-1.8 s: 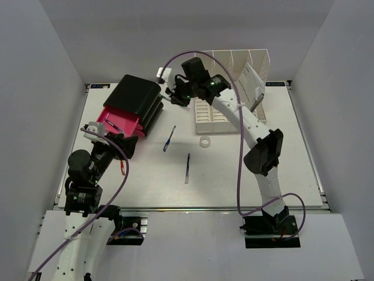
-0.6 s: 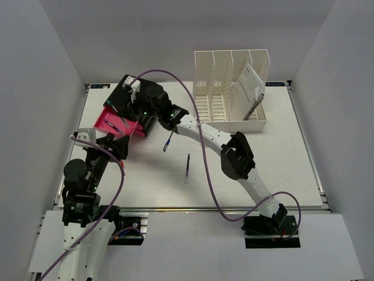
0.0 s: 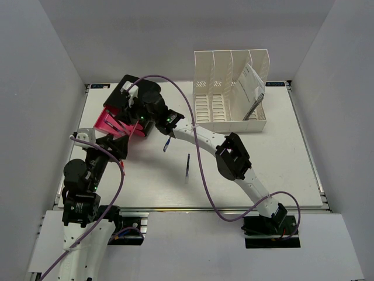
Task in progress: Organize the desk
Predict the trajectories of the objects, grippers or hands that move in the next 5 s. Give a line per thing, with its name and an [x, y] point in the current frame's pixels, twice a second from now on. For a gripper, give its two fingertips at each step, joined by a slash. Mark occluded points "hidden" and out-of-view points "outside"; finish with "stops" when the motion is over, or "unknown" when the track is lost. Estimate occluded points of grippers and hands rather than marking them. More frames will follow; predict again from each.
green pen: [117, 121] [115, 129] hidden [115, 131] stops
dark pen with clear cap: [188, 169] [188, 169] [188, 169] [188, 169] [188, 169] [188, 169] [188, 169] [173, 159] [148, 141] [123, 124] [117, 122]
robot's left gripper: [113, 134]/[127, 134] [118, 133]/[128, 134] [155, 146]/[159, 146] [187, 163]/[191, 163] [184, 166]/[194, 167] [184, 166]/[191, 166] [187, 163]/[190, 164] [183, 163]/[183, 163] [152, 116]/[152, 116] [110, 111]/[110, 111] [111, 119]/[111, 119]
robot's right gripper: [115, 117]/[117, 114] [120, 118]/[120, 118] [195, 103]/[196, 101] [222, 142]/[225, 139] [233, 138]/[235, 136] [234, 136]/[236, 134] [235, 136]/[237, 134] [239, 134]/[241, 133] stops

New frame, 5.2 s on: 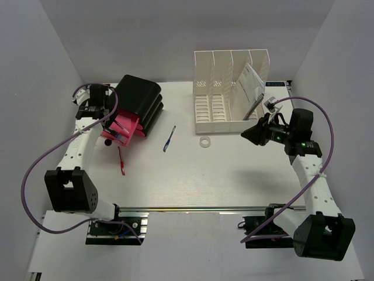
pink drawer with black knob: [118, 122] [118, 122] [118, 122] [118, 122] [118, 122] [118, 122] [120, 119] [123, 114] [126, 108] [128, 106] [129, 104]
robot's left gripper: [109, 120]/[112, 116] [111, 119]/[111, 119] [102, 138]/[102, 138] [99, 150]/[99, 150] [107, 151]/[107, 151] [107, 151]/[108, 150] [105, 152]/[109, 145] [107, 142]/[112, 133] [110, 133]/[115, 124] [112, 128]/[117, 118] [113, 125]/[118, 115]

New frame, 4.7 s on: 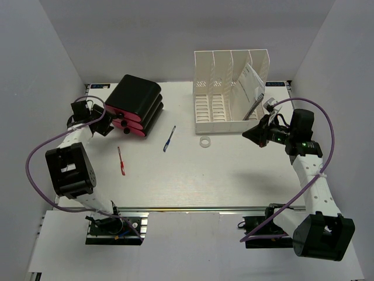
pink drawer with black knob: [131, 114] [131, 112] [131, 112] [131, 112] [131, 112] [131, 112] [131, 112] [129, 119] stops
robot's left gripper: [113, 127]/[118, 116] [114, 123]/[118, 115] [115, 126]/[116, 124] [121, 130]/[124, 124] [122, 127]/[124, 120] [123, 125]/[125, 119] [123, 124]/[125, 120] [120, 132]/[121, 128] [117, 139]/[122, 130] [111, 140]/[111, 140] [116, 158]/[120, 154]

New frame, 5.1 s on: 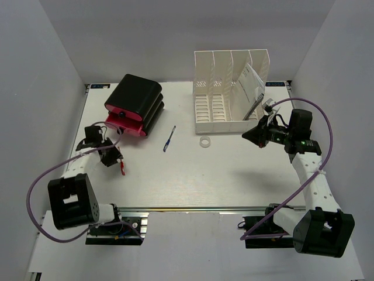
red pen: [122, 161] [122, 161] [120, 162] [119, 162] [120, 162] [124, 144] [123, 123] [122, 121] [124, 123] [129, 124] hidden
robot's left gripper: [117, 161]/[122, 157] [115, 161]/[120, 158] [114, 158]/[119, 155] [115, 161]/[120, 158] [116, 159]/[117, 159] [123, 142]/[123, 141] [118, 118]/[118, 118] [116, 120]/[117, 119] [118, 122]/[118, 121] [117, 122]/[118, 114] [119, 111]/[119, 111]

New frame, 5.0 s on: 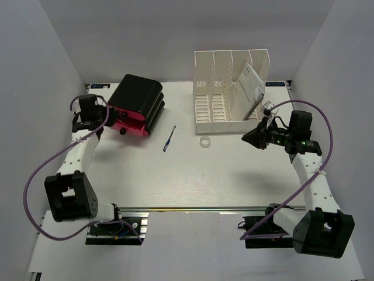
blue pen: [169, 139] [169, 139] [169, 139] hidden hidden hidden hidden hidden hidden [167, 140] [149, 131]
robot's left gripper: [119, 111]/[119, 111] [123, 131]/[131, 125] [114, 136]/[124, 133] [110, 136]/[120, 133] [109, 136]/[120, 133] [109, 136]/[119, 133] [108, 136]/[118, 133] [107, 136]/[118, 133] [106, 136]/[116, 133] [97, 138]/[107, 133] [88, 141]/[97, 135]
robot's right gripper: [242, 137]/[243, 136] [227, 160]/[228, 143] [186, 146]/[184, 141] [175, 142]/[171, 137] [174, 140]/[170, 135] [174, 139]/[169, 136] [171, 140]/[168, 138] [180, 154]/[179, 153] [190, 173]/[188, 172] [179, 165]/[179, 164] [140, 128]/[141, 127]

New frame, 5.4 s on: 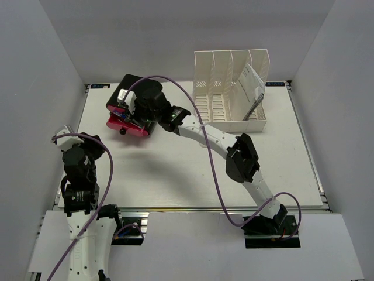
robot's left gripper: [87, 141]/[96, 135] [87, 141]/[96, 135] [87, 141]/[96, 135] [87, 141]/[96, 135] [101, 136]/[101, 136] [126, 143]/[126, 143] [119, 136]/[119, 136] [117, 134]/[118, 133] [118, 134]/[121, 130] [117, 132]/[117, 132] [128, 140]/[129, 139]
robot's right gripper: [125, 119]/[125, 118] [121, 119]/[121, 118] [124, 120]/[125, 119] [126, 123]/[127, 119] [139, 128]/[139, 128] [196, 134]/[196, 134] [209, 139]/[209, 139] [213, 139]/[213, 139] [215, 138]/[215, 138] stops

